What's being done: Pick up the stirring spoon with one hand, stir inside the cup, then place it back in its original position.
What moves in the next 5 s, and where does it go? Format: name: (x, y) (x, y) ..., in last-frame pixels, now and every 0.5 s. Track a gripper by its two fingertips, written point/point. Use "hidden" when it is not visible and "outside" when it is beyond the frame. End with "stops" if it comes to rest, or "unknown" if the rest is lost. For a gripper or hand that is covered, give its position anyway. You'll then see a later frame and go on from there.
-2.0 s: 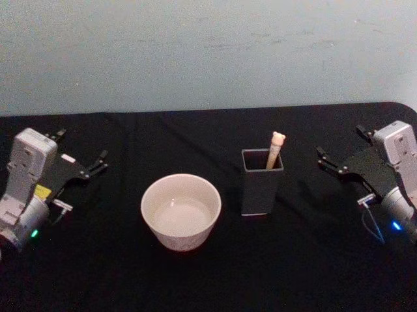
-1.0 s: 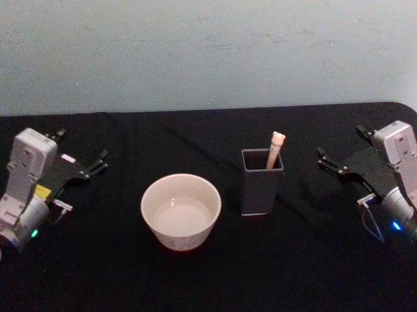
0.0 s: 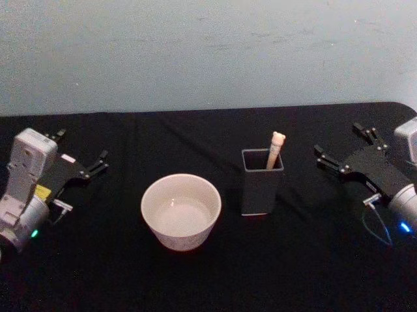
metal spoon with bear-topped handle: (268, 170) (268, 170) (268, 170) (268, 170) (268, 170) (268, 170) (268, 170) (268, 169) (271, 168) (271, 166) (270, 157)
robot's right gripper: (319, 149)/(356, 128) (298, 163)/(330, 139) (279, 158)/(309, 136) (272, 148)/(301, 129) (266, 147)/(294, 129) (265, 147)/(292, 129) (265, 147)/(292, 129) (269, 143)/(287, 131) (276, 140)/(283, 136) (276, 140)/(282, 136) (273, 131)/(279, 127)

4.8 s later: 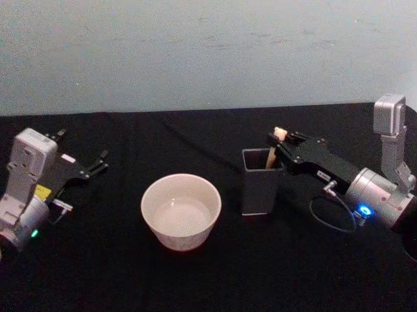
metal spoon with bear-topped handle: (268, 165) (273, 144) (279, 119) (264, 106) (238, 125) (213, 158) (188, 190) (175, 194) (171, 182) (188, 176) (188, 197)
robot's right gripper: (273, 137)/(279, 133) (279, 117)/(285, 113) (292, 86)/(299, 82) (283, 66)/(290, 63) (236, 89)/(242, 84) (205, 124)/(211, 119) (187, 158)/(192, 151) (170, 169)/(175, 162) (165, 151)/(170, 145) (185, 144)/(191, 138) (187, 168)/(192, 161)

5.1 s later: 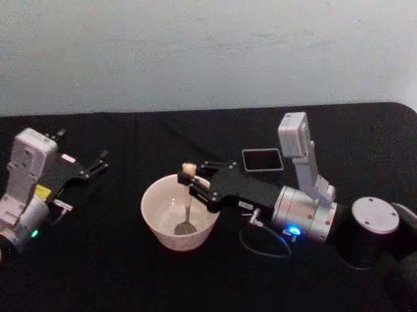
metal spoon with bear-topped handle: (187, 203) (173, 198) (181, 197) (188, 195) (190, 196) (175, 189) (187, 171) (201, 177) (182, 194) (171, 180) (177, 184)
robot's right gripper: (182, 175)/(187, 168) (165, 171)/(170, 164) (173, 150)/(179, 144) (189, 149)/(195, 143) (183, 167)/(188, 161) (165, 160)/(170, 153) (181, 137)/(187, 132) (196, 144)/(202, 139) (175, 161)/(181, 155) (163, 148)/(169, 143) (183, 137)/(189, 132)

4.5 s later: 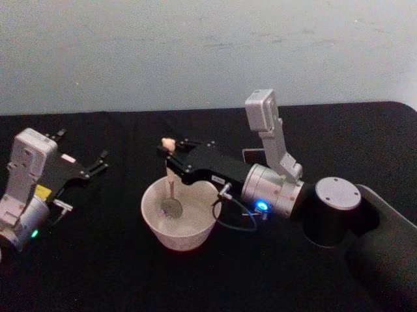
metal spoon with bear-topped handle: (171, 180) (177, 184) (184, 188) (187, 186) (187, 180) (190, 166) (206, 143) (227, 123) (249, 111) (264, 112) (269, 121)
robot's right gripper: (163, 148)/(169, 143) (183, 137)/(189, 132) (185, 154)/(191, 148) (176, 152)/(182, 147) (176, 149)/(182, 144) (186, 132)/(192, 127) (205, 106)/(211, 102) (233, 87)/(240, 83) (257, 74)/(264, 71) (274, 76)/(281, 73) (277, 86)/(285, 83)

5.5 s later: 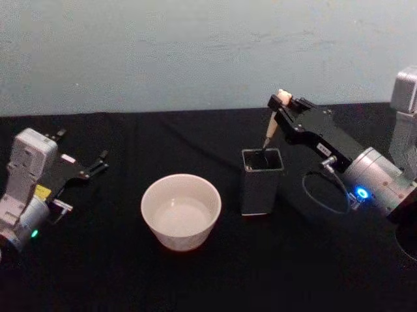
metal spoon with bear-topped handle: (268, 134) (268, 147) (267, 157) (267, 162) (268, 164) (268, 164) (268, 169) stops
robot's right gripper: (275, 101)/(282, 98) (272, 115)/(279, 112) (269, 128)/(276, 125) (269, 133)/(276, 130) (271, 135)/(278, 133) (270, 135)/(277, 132) (263, 136)/(282, 129) (258, 139)/(288, 128) (266, 114)/(301, 101) (304, 95)/(347, 86) (312, 139)/(352, 136)

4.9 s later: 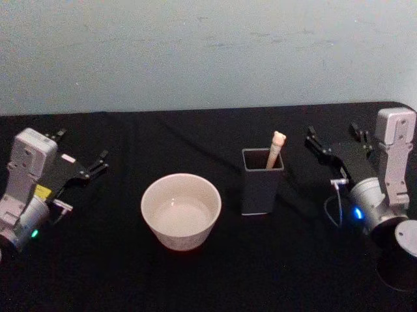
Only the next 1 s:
robot's right gripper: (313, 132)/(353, 129) (311, 147)/(349, 144) (311, 146)/(349, 143)

